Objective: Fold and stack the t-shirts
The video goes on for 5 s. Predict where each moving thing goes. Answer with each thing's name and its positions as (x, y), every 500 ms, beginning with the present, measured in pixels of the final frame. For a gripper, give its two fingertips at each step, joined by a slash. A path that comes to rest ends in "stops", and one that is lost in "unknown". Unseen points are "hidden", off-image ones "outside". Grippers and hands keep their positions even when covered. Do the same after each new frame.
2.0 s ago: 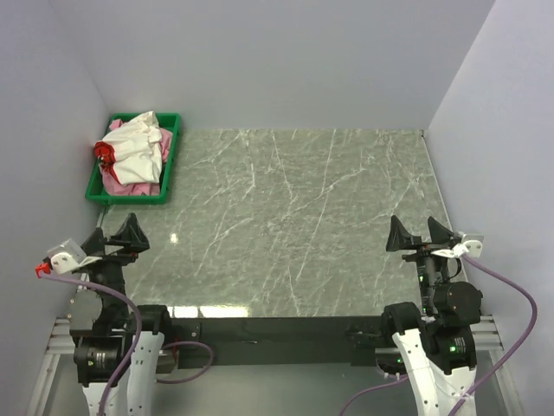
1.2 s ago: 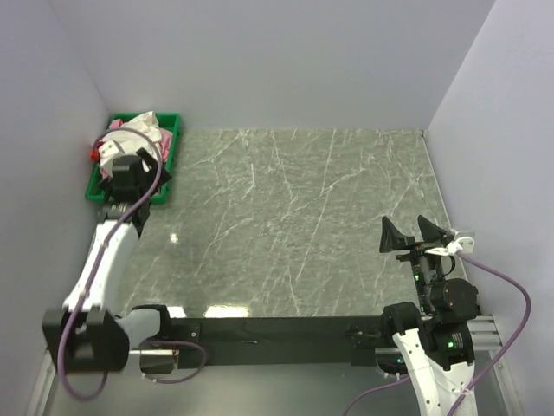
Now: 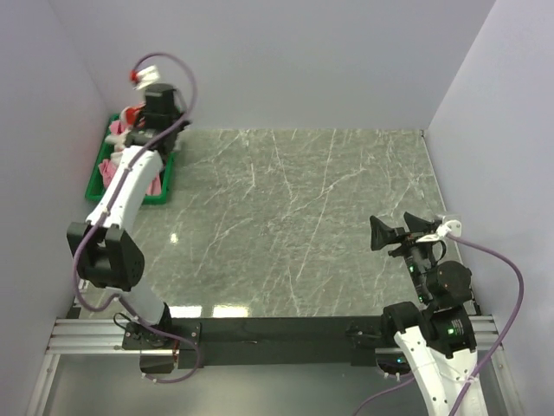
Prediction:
white t-shirt with red print: (140, 139) (285, 180) (288, 229) (277, 231) (277, 231) (277, 231) (273, 230) (269, 227) (286, 225) stops
robot's left gripper: (178, 118)/(178, 118) (276, 110)/(276, 110) (205, 229)/(212, 226) (229, 215)/(254, 212) (273, 233)/(294, 234) (282, 232)/(282, 232) (234, 200)/(234, 200) (177, 202)/(177, 202) (174, 203)/(174, 203) (185, 217)/(185, 217) (183, 216)/(183, 216)
robot's right gripper: (372, 214)/(402, 211) (375, 201)/(406, 199) (349, 209)/(375, 209) (321, 227)/(343, 230) (329, 235)/(349, 241) (328, 239)/(348, 245) (323, 237)/(344, 241) (339, 239)/(339, 239) (401, 191)/(401, 191) (340, 227)/(360, 233) (331, 261)/(350, 263)

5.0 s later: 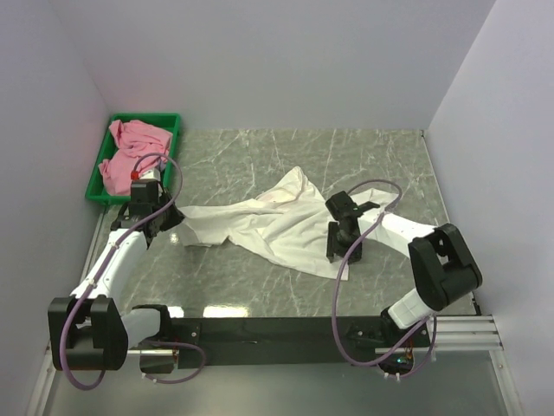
white t-shirt with red print: (290, 224) (292, 206) (293, 207) (294, 220) (295, 232) (297, 240) (297, 240) (296, 238) (287, 228) (273, 220) (272, 220)
robot's left gripper: (183, 216)/(183, 216) (185, 207)/(185, 207) (187, 222)/(187, 222) (184, 237)/(184, 237) (166, 246)/(187, 228) (239, 195)/(265, 193) (284, 182)/(300, 189) (287, 191)/(287, 191) (225, 143)/(225, 143) (208, 158)/(208, 158) (205, 160)/(205, 160)
robot's right gripper: (332, 261)/(347, 263) (380, 213)/(380, 213) (387, 227)/(387, 227) (390, 234)/(390, 234) (390, 230)/(405, 242) (356, 213)/(371, 222) (347, 221)/(361, 229) (345, 231)/(360, 239) (349, 229)/(362, 237) (356, 190)/(371, 198) (349, 177)/(363, 183)

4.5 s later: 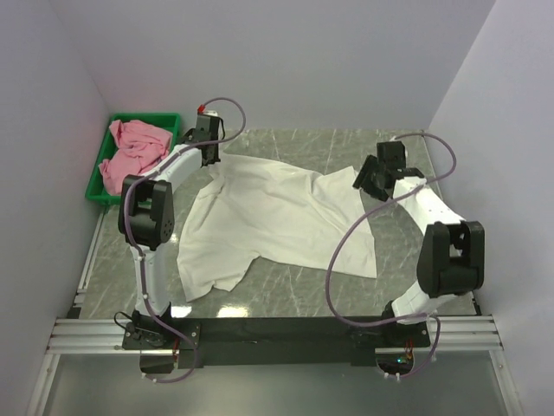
white t-shirt with red print: (273, 220) (272, 219) (272, 219) (268, 216) (264, 232) (264, 237) (264, 237) (264, 237) (264, 237) (264, 245) (264, 245)
robot's left gripper: (208, 159)/(208, 159) (204, 160)/(204, 160) (199, 164)/(199, 164) (174, 160)/(174, 160) (181, 227)/(181, 227) (175, 241)/(188, 231) (174, 219)/(198, 206) (171, 216)/(196, 205) (168, 215)/(192, 204) (169, 217)/(191, 204) (202, 235)/(223, 226)
robot's right gripper: (356, 187)/(371, 195) (348, 176)/(362, 182) (347, 176)/(349, 177) (382, 156)/(382, 156) (376, 241)/(376, 241) (357, 210)/(371, 217) (271, 186)/(287, 190) (248, 190)/(261, 195) (242, 188)/(242, 188) (256, 275)/(261, 270) (299, 230)/(318, 225)

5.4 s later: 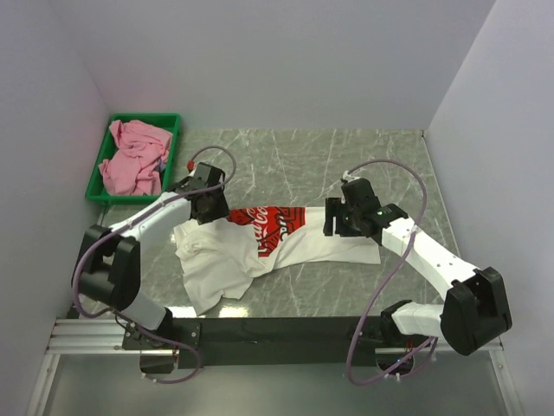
robot's left gripper: (213, 220)/(226, 215) (218, 224)/(224, 222) (206, 235)/(207, 235) (193, 259)/(212, 250) (201, 226)/(224, 221) (218, 231)/(233, 230) (222, 237)/(234, 237) (226, 226)/(226, 226) (208, 210)/(208, 210) (199, 207)/(199, 207) (196, 206)/(196, 206)
robot's right gripper: (325, 230)/(345, 230) (329, 232)/(349, 234) (329, 231)/(349, 232) (329, 230)/(348, 232) (330, 229)/(349, 232) (331, 229)/(350, 232) (331, 233)/(349, 235) (333, 231)/(351, 233) (356, 221)/(372, 230) (358, 202)/(373, 208) (346, 205)/(358, 209)

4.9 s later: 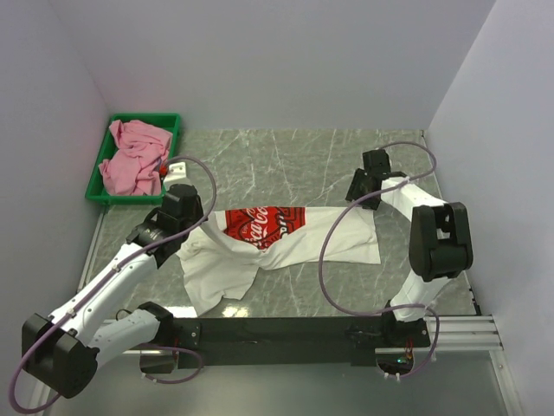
white t-shirt with red print: (264, 244) (264, 244) (264, 244) (265, 244) (265, 244) (265, 244) (265, 244) (265, 242) (267, 220) (259, 168) (257, 156)
robot's left gripper: (198, 206)/(198, 206) (188, 205)/(188, 205) (177, 219)/(177, 219) (170, 219)/(170, 219) (170, 219)/(170, 219) (171, 219)/(171, 219) (171, 219)/(171, 219) (170, 219)/(170, 219) (151, 147)/(151, 147) (100, 47)/(100, 47) outside
robot's right gripper: (349, 201)/(362, 206) (357, 209)/(357, 209) (366, 258)/(367, 259) (358, 256)/(372, 268) (361, 249)/(374, 257) (350, 252)/(365, 255) (351, 256)/(365, 260) (358, 252)/(358, 252) (377, 155)/(377, 155) (432, 82)/(432, 82) (526, 107)/(526, 107)

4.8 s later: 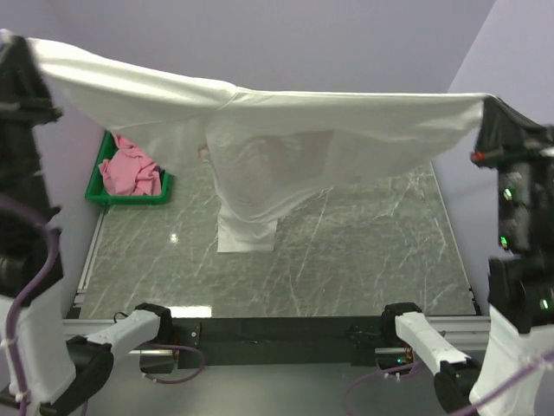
white t-shirt with red print: (254, 134) (262, 197) (272, 230) (278, 227) (284, 223) (288, 221) (291, 221) stops
robot's left gripper: (15, 32)/(15, 32) outside (189, 89)/(189, 89) (209, 124)/(209, 124) (205, 119)/(205, 119) (213, 112)/(213, 112) (234, 109)/(234, 109) (234, 116)/(234, 116) (230, 119)/(230, 119) (225, 120)/(225, 120) (222, 130)/(222, 130)
robot's right gripper: (491, 92)/(491, 92) (512, 110)/(512, 110) (384, 134)/(384, 134) (367, 157)/(367, 157) (369, 144)/(369, 144) (379, 142)/(379, 142) (383, 142)/(383, 142) (388, 145)/(388, 145) (389, 145)/(389, 145) (388, 153)/(388, 153) (391, 160)/(391, 160)

